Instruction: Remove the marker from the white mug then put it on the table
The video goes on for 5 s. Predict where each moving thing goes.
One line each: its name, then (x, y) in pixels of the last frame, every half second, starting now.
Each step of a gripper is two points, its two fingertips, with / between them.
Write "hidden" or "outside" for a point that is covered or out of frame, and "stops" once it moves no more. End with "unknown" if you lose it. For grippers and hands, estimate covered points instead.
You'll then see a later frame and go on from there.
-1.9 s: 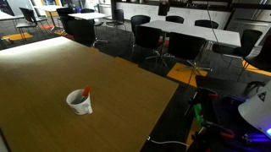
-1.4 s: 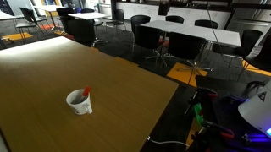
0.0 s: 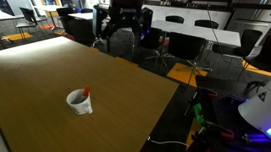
gripper: (134, 46)/(107, 50) (135, 47)/(108, 50) (133, 51)/(107, 51) (127, 63)/(103, 60) (125, 68)/(101, 65) (115, 75)/(94, 69) (113, 80)/(94, 75) (112, 81)/(93, 76) (110, 83)/(93, 78) (106, 85)/(90, 80) (100, 85)/(84, 79)

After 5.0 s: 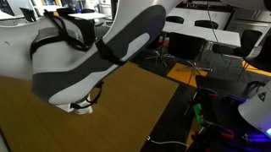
marker with red cap: hidden hidden hidden hidden hidden hidden hidden (79, 88) (81, 74) (86, 71) (91, 71)
gripper: (100, 85)/(84, 79) (98, 86)/(83, 80) (98, 88)/(85, 83) (96, 88)/(86, 85) (94, 88)/(86, 85) (92, 87)/(88, 86) (89, 86)/(86, 84) (87, 75)/(84, 74) (92, 60)/(88, 59) (97, 55)/(93, 54) (97, 58)/(93, 58)

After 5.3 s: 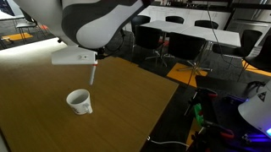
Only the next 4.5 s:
marker with red cap: (93, 72) (94, 71) (98, 70) (105, 73) (110, 81) (116, 89) (114, 97) (113, 102) (111, 102) (111, 102)
gripper: (99, 58)/(95, 58) (100, 57)/(96, 57) (102, 56)/(98, 56) (109, 61)/(105, 61) (115, 69)/(112, 70) (115, 79)/(111, 80) (112, 89)/(109, 90) (113, 88)/(105, 91) (115, 76)/(100, 81) (113, 61)/(97, 65)

